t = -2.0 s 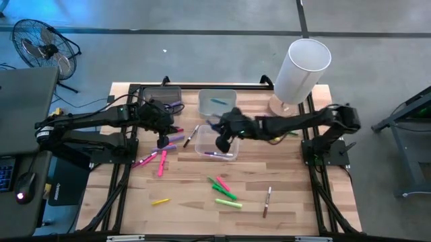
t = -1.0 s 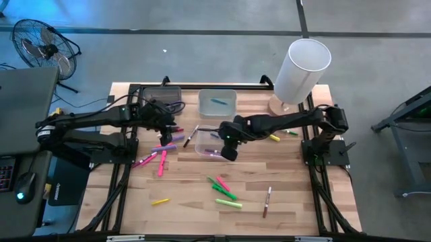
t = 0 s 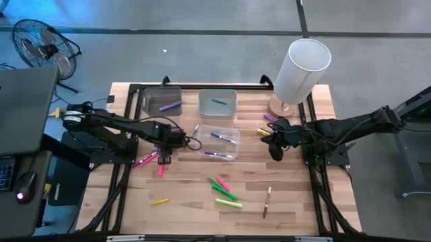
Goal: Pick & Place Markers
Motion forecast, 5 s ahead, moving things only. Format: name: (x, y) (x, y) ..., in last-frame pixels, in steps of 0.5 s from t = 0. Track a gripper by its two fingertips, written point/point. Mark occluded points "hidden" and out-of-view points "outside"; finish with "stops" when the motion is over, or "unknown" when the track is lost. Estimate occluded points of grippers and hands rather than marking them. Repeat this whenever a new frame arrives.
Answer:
purple highlighter: (164, 149) (164, 149) (165, 150) (168, 150) (166, 124) (164, 102) (164, 94) (168, 97) stops
robot's left gripper: (170, 145)/(170, 151) (172, 149)/(172, 154) (174, 151)/(174, 155) (180, 150)/(180, 153) (185, 132)/(184, 136) (174, 95)/(174, 98) (170, 87)/(171, 93) (175, 105)/(176, 107) (182, 139)/(182, 139) (180, 149)/(180, 149) (183, 149)/(183, 149)
robot's right gripper: (261, 140)/(261, 140) (261, 140)/(261, 140) (261, 140)/(261, 140) (261, 140)/(261, 140) (259, 139)/(259, 139) (259, 139)/(259, 139) (259, 135)/(259, 135) (259, 135)/(260, 135) (259, 136)/(259, 136) (266, 134)/(266, 134) (268, 134)/(270, 130)

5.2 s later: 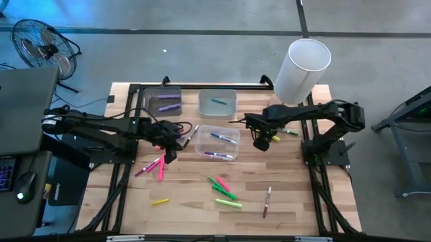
yellow highlighter: (269, 134) (269, 134) (269, 134) (271, 134) hidden hidden (273, 134) (275, 136) (277, 138) (277, 145) (275, 150)
robot's left gripper: (183, 149)/(183, 149) (183, 150)/(183, 150) (183, 150)/(183, 150) (184, 149)/(184, 149) (185, 149)/(185, 149) (185, 149)/(185, 149) (185, 149)/(185, 149) (185, 149)/(185, 149) (187, 149)/(187, 149) (187, 147)/(187, 147) (195, 137)/(196, 142)
robot's right gripper: (266, 137)/(268, 133) (267, 140)/(269, 137) (262, 141)/(263, 138) (267, 136)/(269, 133) (268, 143)/(270, 140) (262, 142)/(264, 139) (259, 139)/(261, 136) (266, 138)/(267, 135) (269, 142)/(270, 139) (270, 148)/(270, 146) (266, 149)/(267, 147)

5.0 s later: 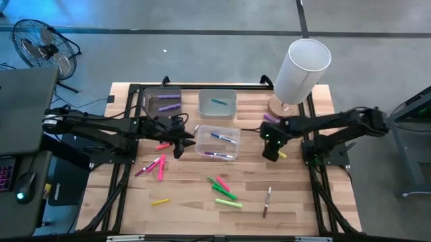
yellow highlighter: (275, 150) (254, 132) (237, 119) (237, 120) (237, 120) (238, 120) (209, 108) (164, 94) hidden hidden hidden
robot's left gripper: (195, 137)/(196, 142) (207, 115)/(210, 125) (225, 117)/(227, 128) (239, 122)/(241, 133) (241, 122)/(242, 126) (240, 124)/(241, 127) (207, 108)/(207, 111) (164, 96)/(164, 98) (161, 95)/(163, 100) (168, 106)/(171, 110) (186, 127)/(189, 131)
robot's right gripper: (266, 149)/(267, 147) (247, 120)/(247, 118) (236, 117)/(237, 115) (236, 118)/(237, 115) (235, 119)/(236, 116) (236, 118)/(237, 113) (235, 122)/(238, 115) (235, 122)/(237, 118) (236, 121)/(238, 117) (246, 130)/(247, 128) (264, 129)/(265, 128)

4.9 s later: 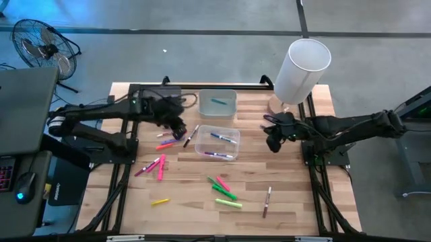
short purple marker: (269, 130) (269, 130) (269, 130) (269, 130) (269, 131) hidden hidden hidden (225, 111) stops
robot's left gripper: (184, 122)/(186, 126) (191, 139)/(194, 144) (189, 140)/(192, 144) (187, 141)/(189, 146) (187, 141)/(189, 146) (185, 143)/(187, 148) (181, 136)/(183, 141) (177, 137)/(178, 142) (176, 134)/(178, 139) (176, 136)/(179, 141) (161, 140)/(165, 144)
robot's right gripper: (263, 131)/(264, 130) (262, 131)/(262, 131) (262, 131)/(263, 129) (262, 130)/(264, 126) (262, 134)/(264, 132) (260, 134)/(261, 133) (235, 105)/(236, 104) (216, 98)/(216, 97) (225, 103)/(227, 100) (250, 121)/(252, 118) (266, 133)/(267, 132)

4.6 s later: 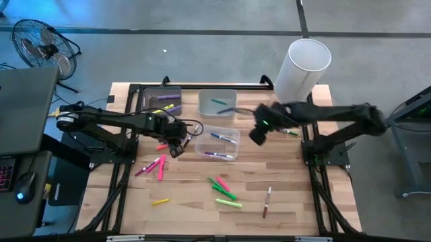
pink highlighter: (162, 167) (162, 167) (162, 167) (162, 167) (162, 167) (162, 167) (169, 173) (172, 121) (158, 99) (164, 99) (164, 100)
robot's left gripper: (176, 138)/(179, 143) (161, 143)/(165, 147) (159, 150)/(163, 153) (160, 154)/(165, 156) (162, 157)/(167, 158) (164, 158)/(167, 159) (175, 163)/(178, 164) (176, 107)/(177, 110) (168, 95)/(169, 98) (169, 93)/(170, 97) (178, 108)/(179, 109)
robot's right gripper: (255, 126)/(257, 123) (266, 133)/(267, 132) (265, 133)/(265, 132) (265, 133)/(265, 132) (265, 133)/(265, 132) (264, 133)/(265, 132) (264, 133)/(264, 132) (262, 132)/(263, 131) (261, 129)/(262, 129) (261, 129)/(262, 129) (266, 133)/(267, 132)

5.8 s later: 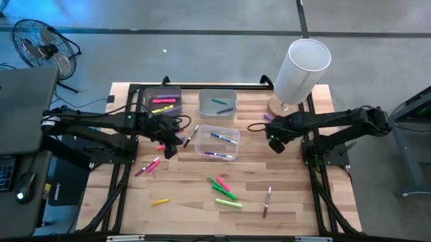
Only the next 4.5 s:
robot's right gripper: (284, 136)/(286, 132) (287, 137)/(291, 133) (285, 136)/(289, 132) (285, 138)/(288, 134) (280, 133)/(285, 132) (280, 136)/(284, 133) (285, 133)/(288, 129) (277, 139)/(278, 135) stops

